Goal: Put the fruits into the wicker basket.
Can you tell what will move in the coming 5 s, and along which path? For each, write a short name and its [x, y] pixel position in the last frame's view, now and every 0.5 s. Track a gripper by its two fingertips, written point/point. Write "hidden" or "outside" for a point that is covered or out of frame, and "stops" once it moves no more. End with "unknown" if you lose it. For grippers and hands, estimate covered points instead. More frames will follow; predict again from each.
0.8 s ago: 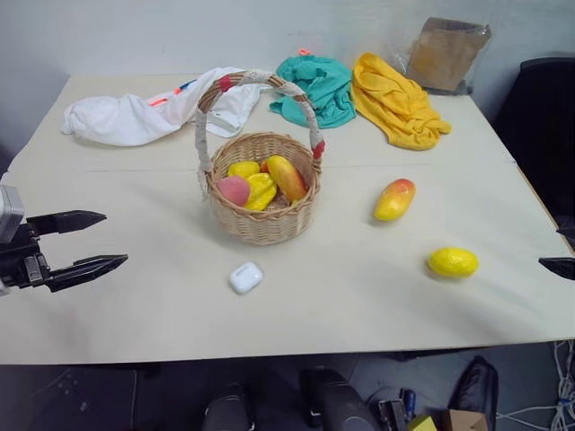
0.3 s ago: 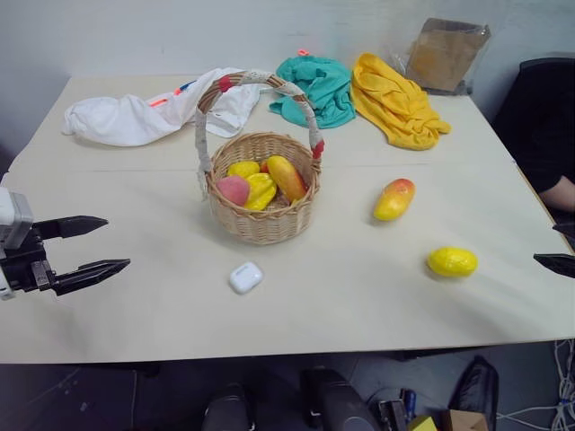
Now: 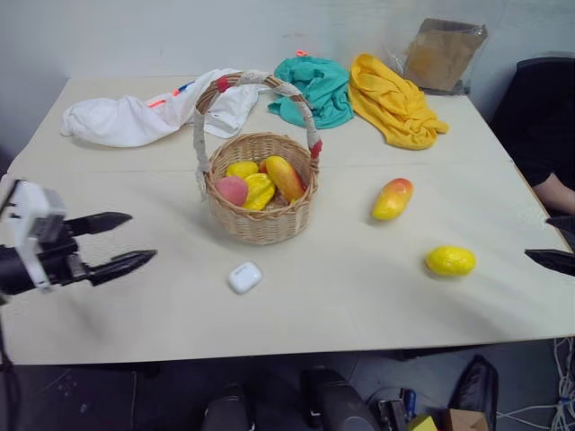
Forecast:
white earbud case: [245, 277] [249, 275] [253, 275] [171, 271] [107, 271] [99, 275] [92, 281] [84, 286] [86, 285] [90, 280] [95, 276]
red and yellow mango: [393, 199] [396, 201] [401, 202] [402, 203] [402, 203] [398, 203] [388, 202] [377, 201] [343, 206] [305, 202] [266, 199]
wicker basket: [261, 174] [266, 174] [271, 174] [273, 174] [273, 174] [269, 174] [260, 174] [250, 173] [252, 173] [257, 172] [263, 171]
left gripper: [133, 216]/[157, 251] [223, 247]/[250, 276] [243, 257]/[266, 280] [161, 261]/[190, 268] [66, 238]/[109, 234] [85, 180]/[125, 198] [155, 181]/[180, 217] [224, 181]/[235, 236] [212, 167]/[226, 223] [207, 158]/[221, 214] [201, 149]/[216, 205]
right gripper: [544, 221]/[524, 251] [406, 251]/[408, 308] [384, 247]/[384, 303] [367, 241]/[368, 294] [366, 226]/[365, 275] [385, 202]/[376, 243] [381, 197]/[375, 229] [377, 191]/[374, 216] [378, 199]/[377, 230] [395, 204]/[395, 243] [412, 209]/[412, 256]

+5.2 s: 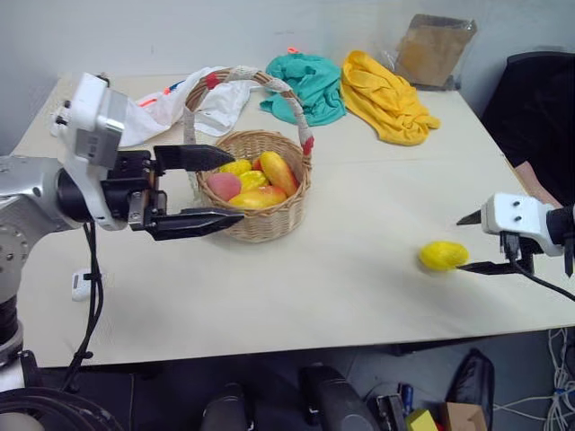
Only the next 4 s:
white earbud case: [87, 284] [87, 284] [87, 284] [83, 285] [79, 286] [76, 286] [74, 288] [79, 285] [89, 279]
red and yellow mango: [257, 199] [257, 199] [257, 199] [254, 199] [252, 199] [250, 199] [246, 190] [352, 203] [399, 211]
yellow lemon: [443, 255] [443, 255] [424, 245] [365, 218] [305, 192] [258, 171] [259, 159] [367, 172] [420, 186]
wicker basket: [252, 171] [252, 171] [252, 171] [248, 171] [245, 171] [243, 171] [249, 160] [363, 175] [416, 183]
left gripper: [236, 159]/[245, 215] [263, 166]/[264, 228] [245, 156]/[251, 218] [231, 151]/[240, 211] [216, 146]/[230, 204] [205, 141]/[223, 198] [205, 132]/[224, 190] [220, 135]/[234, 187] [227, 137]/[239, 187]
right gripper: [456, 224]/[456, 268] [444, 234]/[441, 272] [422, 233]/[417, 262] [381, 200]/[366, 224] [339, 166]/[315, 186] [291, 144]/[262, 150] [298, 137]/[286, 140] [414, 150]/[405, 154] [506, 174]/[476, 192]

